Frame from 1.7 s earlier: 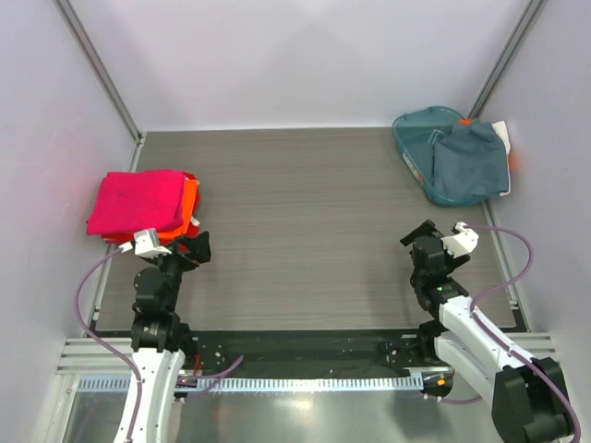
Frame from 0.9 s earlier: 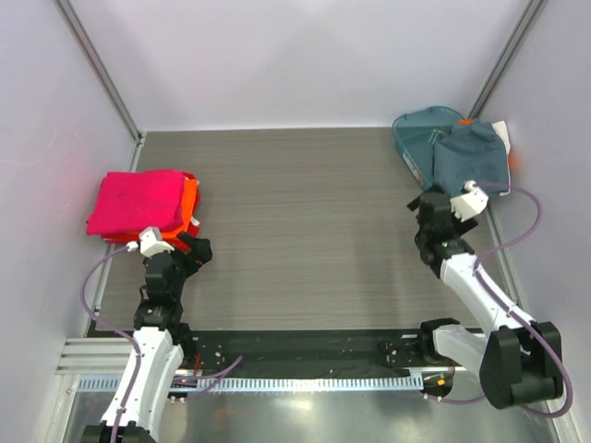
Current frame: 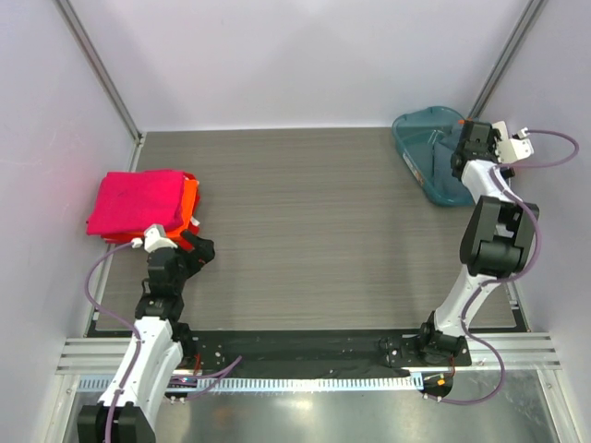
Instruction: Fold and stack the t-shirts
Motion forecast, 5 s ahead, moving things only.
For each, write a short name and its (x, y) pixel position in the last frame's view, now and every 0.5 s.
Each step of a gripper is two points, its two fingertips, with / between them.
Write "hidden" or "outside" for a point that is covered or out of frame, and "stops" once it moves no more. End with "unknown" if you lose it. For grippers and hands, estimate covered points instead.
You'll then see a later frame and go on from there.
slate blue t-shirt: (470, 162) (432, 135) (394, 107) (352, 163) (322, 247) (322, 247) (322, 247) (322, 247) (315, 250) (305, 249) (302, 252)
robot's left gripper: (188, 258)/(210, 241) (189, 258)/(211, 242) (189, 258)/(211, 242) (187, 255)/(209, 238) (186, 245)/(207, 232) (193, 253)/(215, 239) (193, 251)/(215, 237) (194, 252)/(215, 238) (194, 253)/(216, 238) (200, 252)/(221, 239) (215, 251)/(237, 239)
robot's right gripper: (479, 153)/(488, 179) (479, 161)/(479, 162) (436, 62)/(436, 63) (366, 209)/(380, 230) (335, 217)/(360, 224) (284, 237)/(314, 229) (286, 251)/(304, 244) (264, 256)/(284, 249) (276, 250)/(276, 249) (284, 209)/(284, 209) (358, 230)/(358, 230)

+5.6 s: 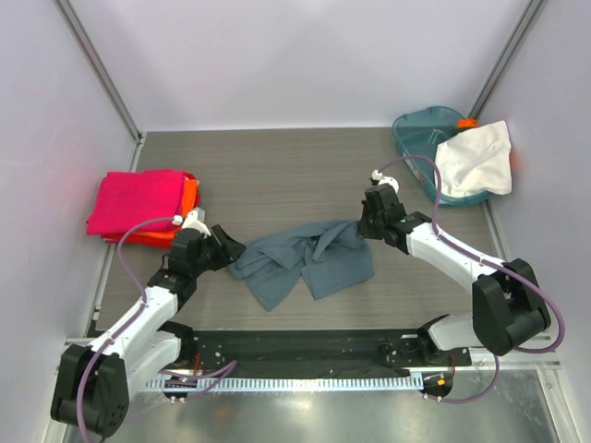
slate blue t-shirt: (305, 261) (305, 261) (305, 261) (292, 214) (271, 187) (269, 209) (267, 232) (266, 240) (265, 238) (271, 232) (288, 236)
robot's left gripper: (232, 251)/(244, 246) (241, 259)/(246, 256) (241, 249)/(241, 249) (212, 175)/(213, 175) (151, 160)/(151, 160) (172, 224)/(172, 224) (158, 233)/(159, 233) (165, 243)/(165, 243) (156, 242)/(156, 242) (149, 241)/(149, 241) (150, 247)/(150, 246)
robot's right gripper: (362, 229)/(363, 229) (363, 229)/(363, 229) (363, 228)/(363, 228) (357, 190)/(358, 190) (374, 174)/(399, 178) (346, 252)/(367, 253) (308, 299)/(325, 293) (279, 302)/(293, 296) (298, 300)/(299, 300) (416, 205)/(416, 205) (387, 217)/(407, 229)

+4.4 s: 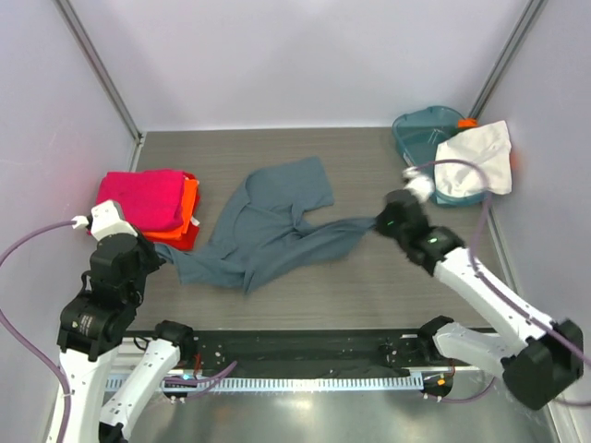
slate blue t-shirt: (268, 232) (285, 235) (294, 238) (295, 238) stops
robot's left gripper: (151, 241)/(152, 241) (150, 246)/(150, 245) (154, 248)/(154, 248) (169, 247)/(169, 247) stops
robot's right gripper: (378, 219)/(378, 219) (400, 210)/(413, 219) (320, 245)/(338, 244) (281, 262)/(300, 253) (282, 259)/(290, 254) (344, 251)/(345, 251) (371, 261)/(394, 268) (351, 258)/(373, 260) (365, 264)/(383, 269) (364, 269)/(374, 272) (370, 266)/(371, 267)

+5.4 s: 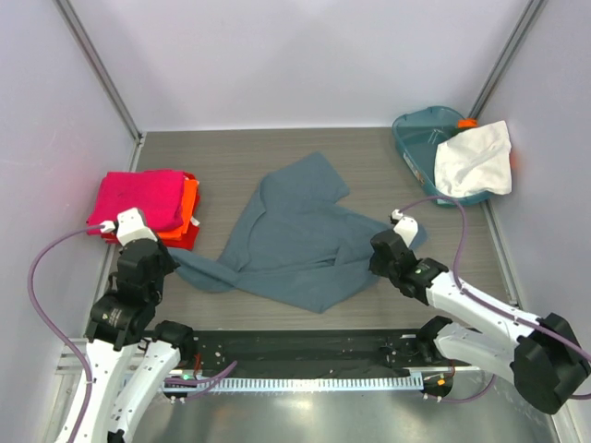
slate blue t-shirt: (295, 242) (302, 203) (293, 188) (284, 240) (300, 229) (300, 166) (316, 157) (312, 176) (311, 194) (310, 204) (310, 198)
robot's left gripper: (165, 246)/(165, 246) (157, 195)/(157, 195) (46, 160)/(46, 160) (71, 92)/(71, 91) (201, 127)/(202, 127) outside (217, 132)/(217, 132) (194, 204)/(195, 204) (204, 238)/(204, 237) (208, 231)/(208, 231) (210, 197)/(210, 197)
robot's right gripper: (373, 259)/(374, 259) (389, 170)/(390, 170) (498, 118)/(498, 119) (503, 127)/(504, 127) (391, 154)/(392, 154) (456, 29)/(457, 29) (405, 168)/(406, 168) (400, 224)/(400, 224) (417, 249)/(417, 249) (414, 253)/(414, 253) (419, 236)/(420, 236)

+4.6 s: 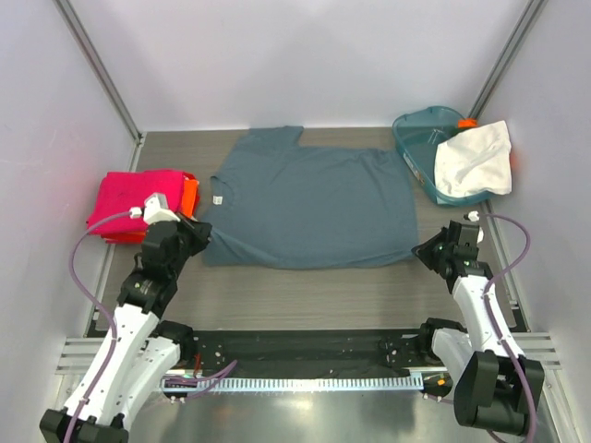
slate blue t-shirt: (310, 203) (309, 197) (309, 193) (309, 192) (309, 191) (309, 190) (309, 191) (309, 191) (312, 192) (317, 193) (317, 193)
robot's left gripper: (208, 224)/(208, 224) (212, 190)/(212, 190) (222, 162)/(222, 162) (227, 156)/(227, 156) (222, 155)/(222, 155) (224, 157)/(224, 157) (235, 153)/(239, 151) (220, 175)/(240, 160) (206, 227)/(224, 211) (206, 256)/(216, 241) (209, 246)/(215, 236)
robot's right gripper: (415, 250)/(415, 250) (420, 233)/(420, 233) (419, 224)/(419, 224) (417, 220)/(417, 220) (415, 214)/(416, 215) (412, 212)/(415, 217) (412, 214)/(424, 231) (415, 241)/(422, 254) (418, 245)/(418, 245) (428, 251)/(428, 252) (428, 251)/(428, 251)

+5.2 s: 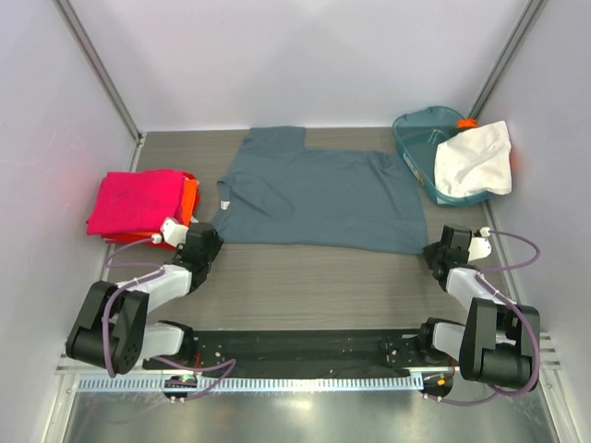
slate blue t-shirt: (317, 193) (317, 193) (314, 197) (308, 205) (302, 214) (305, 230) (307, 232) (305, 154) (309, 125) (299, 202) (301, 209)
robot's left gripper: (210, 244)/(215, 235) (214, 235)/(214, 235) (205, 230)/(205, 230) (199, 244)/(199, 243) (173, 183)/(174, 182) (149, 198)/(149, 198) (145, 178)/(145, 178) (170, 75)/(170, 75) (177, 107)/(177, 107) (195, 225)/(195, 225) (184, 258)/(184, 258)
robot's right gripper: (427, 251)/(427, 251) (427, 251)/(427, 251) (425, 252)/(425, 252) (424, 245)/(424, 245) (448, 189)/(448, 189) (467, 184)/(467, 184) (489, 158)/(490, 158) (468, 93)/(468, 94) (441, 122)/(441, 122) (412, 233)/(412, 233) (426, 255)/(426, 255)

